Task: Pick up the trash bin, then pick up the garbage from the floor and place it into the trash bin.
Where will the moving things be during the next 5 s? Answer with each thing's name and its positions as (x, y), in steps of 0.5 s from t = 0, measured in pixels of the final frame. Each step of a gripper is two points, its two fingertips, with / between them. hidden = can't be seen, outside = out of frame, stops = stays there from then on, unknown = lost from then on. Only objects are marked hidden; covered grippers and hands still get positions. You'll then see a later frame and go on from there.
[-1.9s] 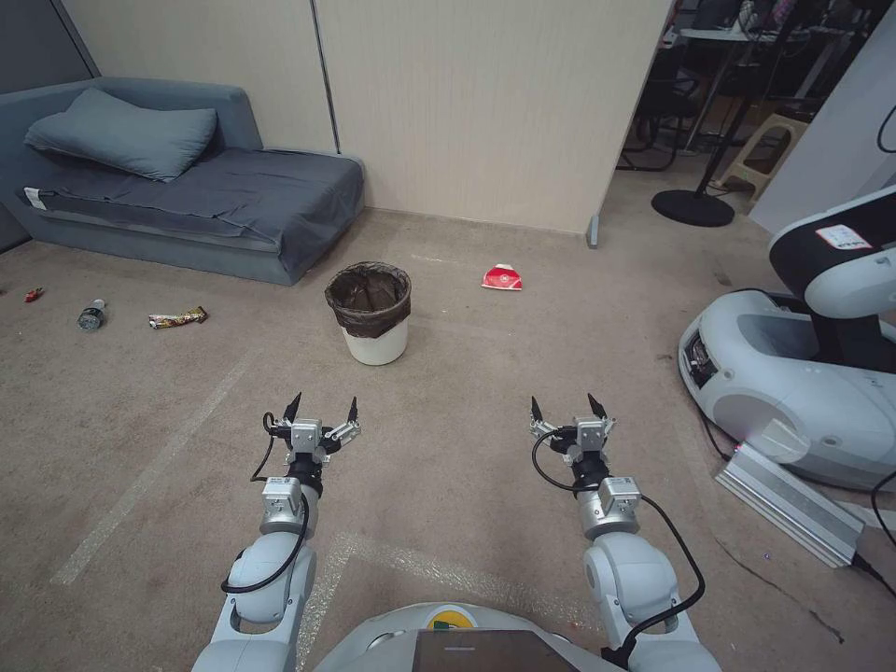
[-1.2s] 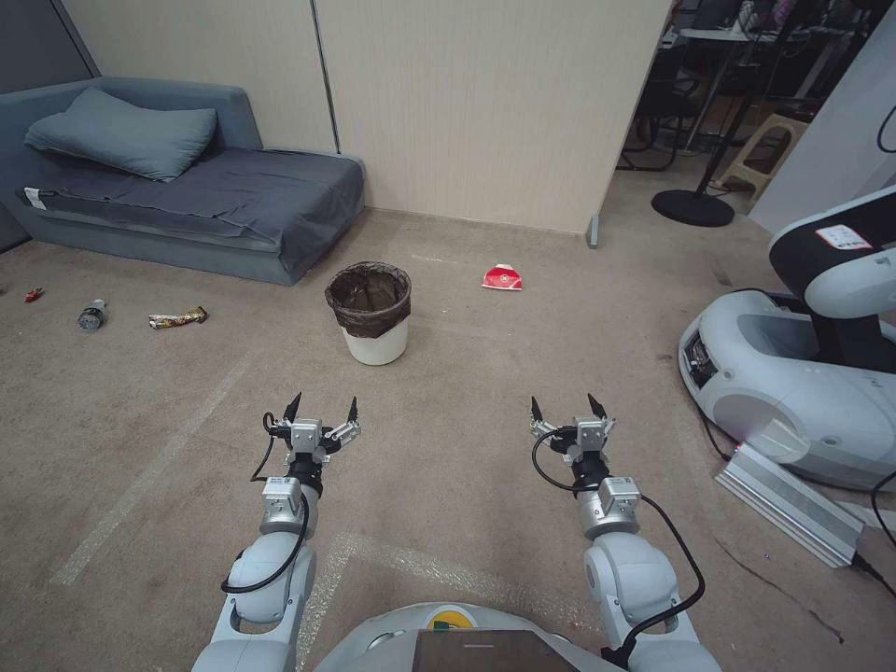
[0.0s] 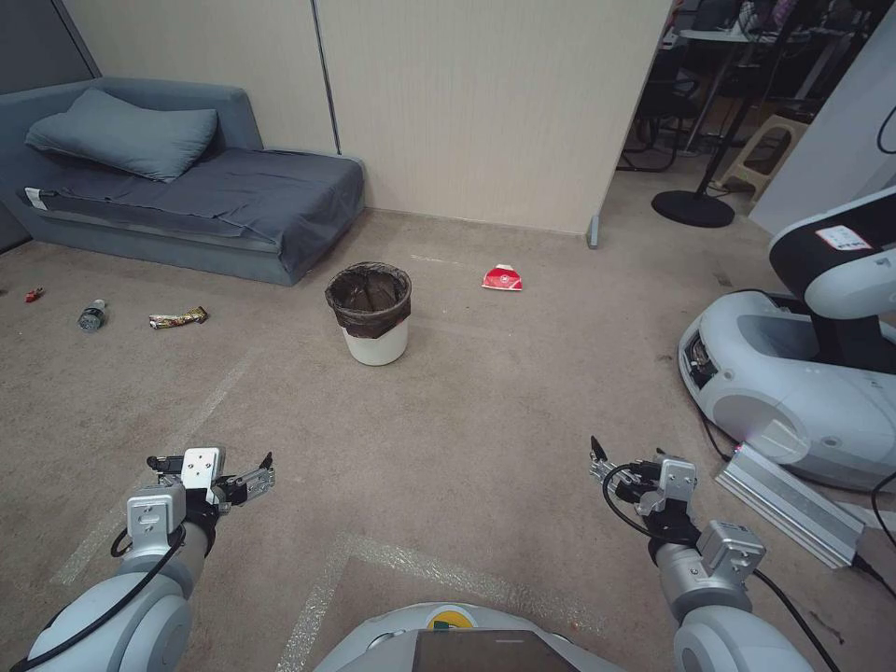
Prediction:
white trash bin with black liner: (370, 312) (368, 319) (367, 326) (365, 333) (362, 346) (358, 360) (355, 375) (351, 391) (346, 409) (341, 431) (340, 447)
flattened red paper cup: (503, 279) (504, 283) (505, 288) (507, 293) (508, 302) (510, 311) (513, 321) (515, 332) (517, 343) (521, 357) (525, 367)

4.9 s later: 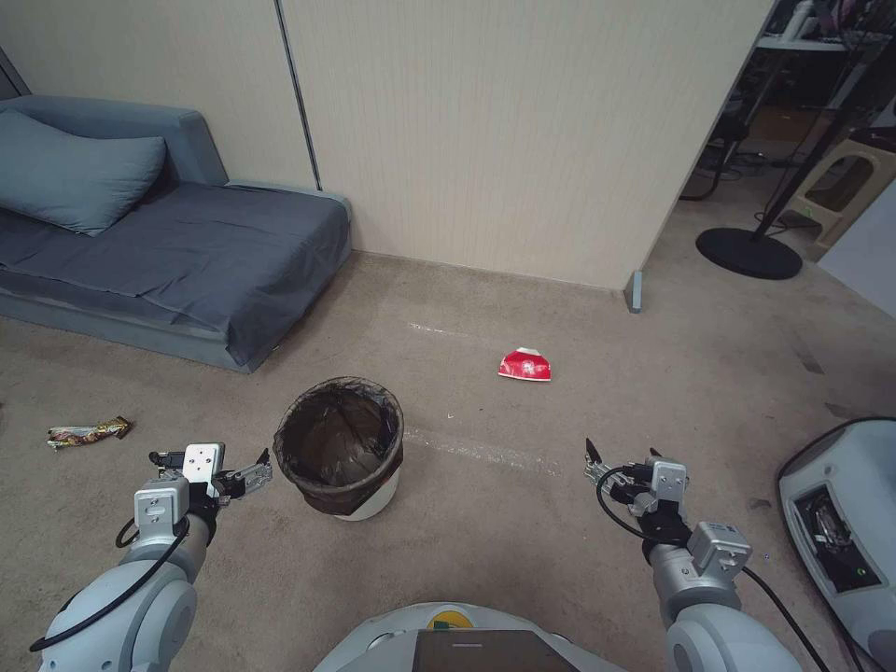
white trash bin with black liner: (340, 447) (338, 450) (337, 451) (337, 452) (333, 453) (330, 451) (327, 448) (323, 444) (330, 417) (344, 409) (351, 413)
robot's left gripper: (199, 451)/(269, 446) (200, 430)/(270, 426) (232, 399)/(292, 398) (259, 435)/(310, 432) (267, 444)/(317, 441) (280, 439)/(305, 438) (282, 431)/(287, 430) (276, 406)/(281, 406) (281, 367)/(286, 367) (288, 355)/(293, 356) (297, 362)/(302, 362)

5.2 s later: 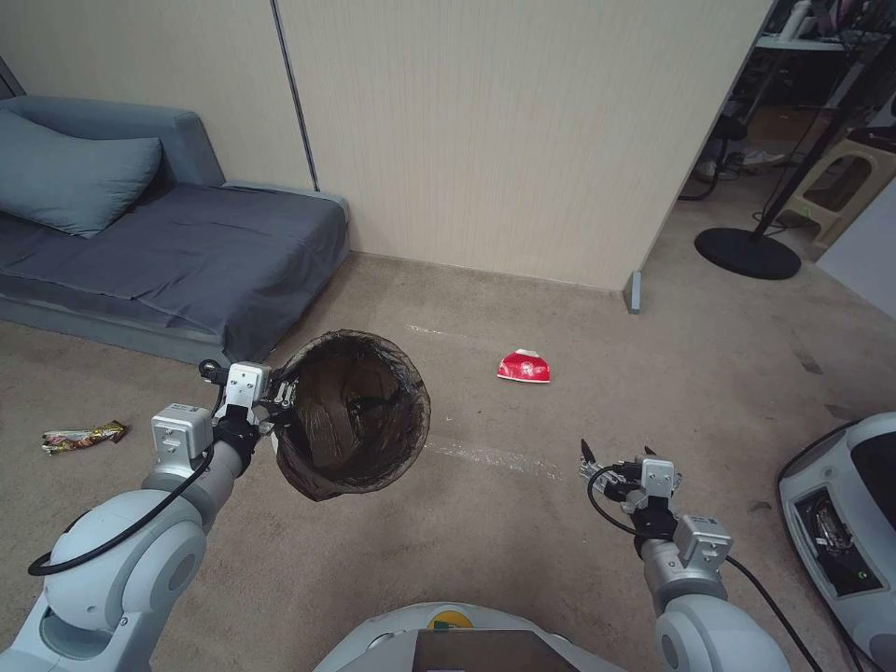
flattened red paper cup: (524, 368) (524, 368) (524, 368) (524, 369) (526, 379) (537, 421) (546, 456) (548, 464) stops
robot's right gripper: (645, 451)/(584, 443) (648, 444)/(587, 437) (650, 442)/(588, 434) (645, 440)/(584, 433) (643, 439)/(582, 434) (640, 438)/(580, 434) (640, 438)/(580, 434) (638, 444)/(577, 441) (622, 451)/(567, 453) (612, 419)/(564, 432) (592, 437)/(550, 454)

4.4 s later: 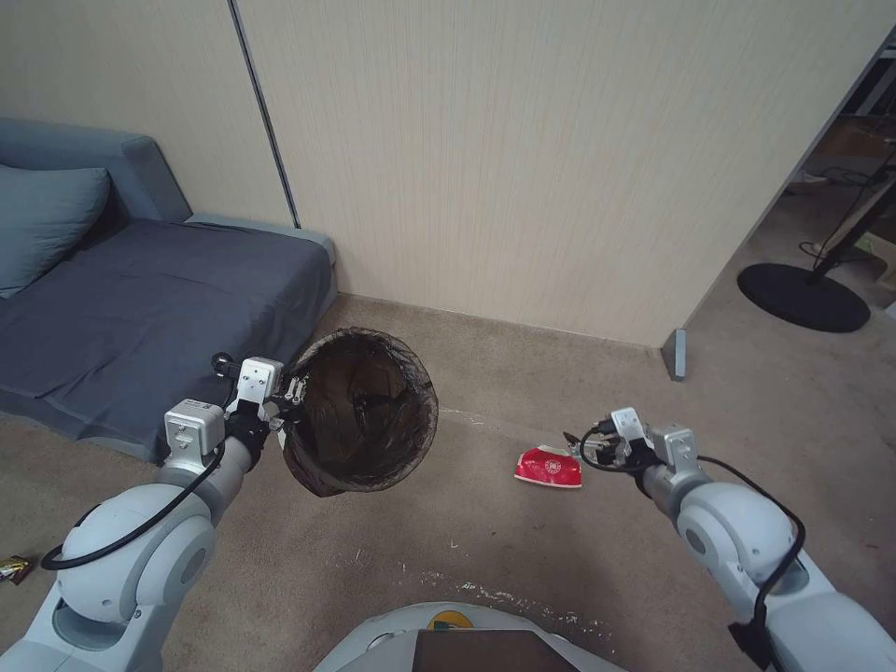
white trash bin with black liner: (358, 412) (354, 412) (349, 412) (347, 412) stops
flattened red paper cup: (549, 468) (549, 468) (549, 468) (549, 468) (549, 468) (549, 468) (549, 468) (552, 473) (556, 470) (561, 435) (547, 393)
robot's left gripper: (308, 357)/(312, 358) (300, 359)/(304, 360) (297, 359)/(302, 360) stops
robot's right gripper: (616, 422)/(566, 434) (595, 433)/(552, 450) (581, 447)/(543, 467) (580, 442)/(544, 464) (576, 445)/(542, 467) (575, 442)/(543, 465) (561, 449)/(536, 468) (550, 461)/(542, 468) (552, 461)/(552, 461) (561, 426)/(561, 426) (568, 379)/(568, 379)

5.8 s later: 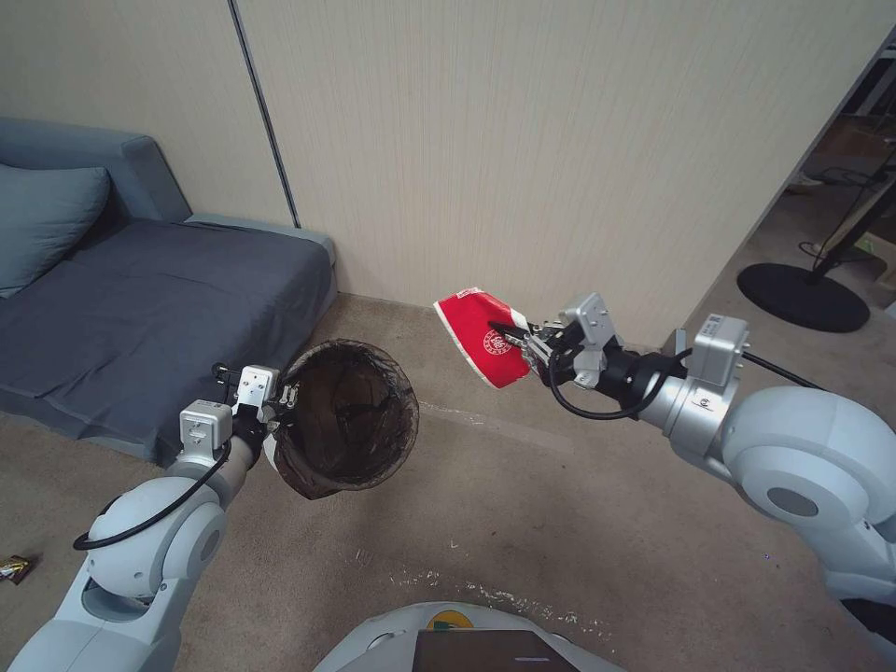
flattened red paper cup: (484, 336) (441, 385) (422, 403) (420, 400) (402, 405) (396, 408) (395, 414) (384, 395) (364, 395) (349, 412) (340, 430)
robot's right gripper: (497, 326)/(497, 326) (453, 374)/(453, 374) (430, 391)/(430, 391) (435, 386)/(435, 386) (404, 392)/(404, 392) (399, 395)/(399, 395) (396, 403)/(395, 403) (385, 381)/(385, 381) (357, 378)/(357, 378) (352, 390)/(348, 394) (367, 376)/(344, 399)

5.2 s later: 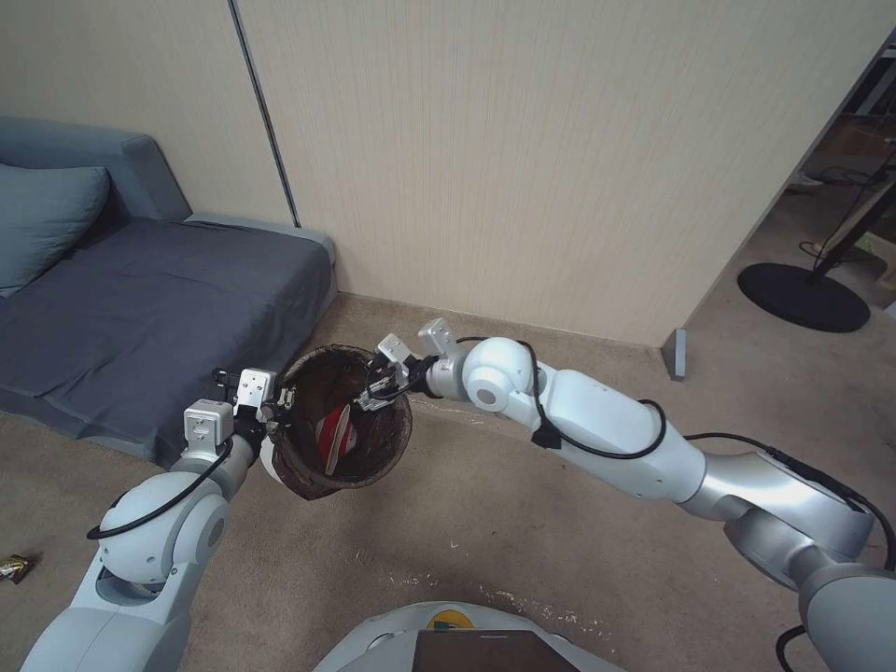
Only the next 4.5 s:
robot's right gripper: (377, 364)/(346, 394) (485, 310)/(445, 337) (662, 325)/(601, 330) (732, 366)/(655, 361) (739, 365)/(660, 359) (730, 365)/(654, 359) (729, 365)/(653, 359) stops

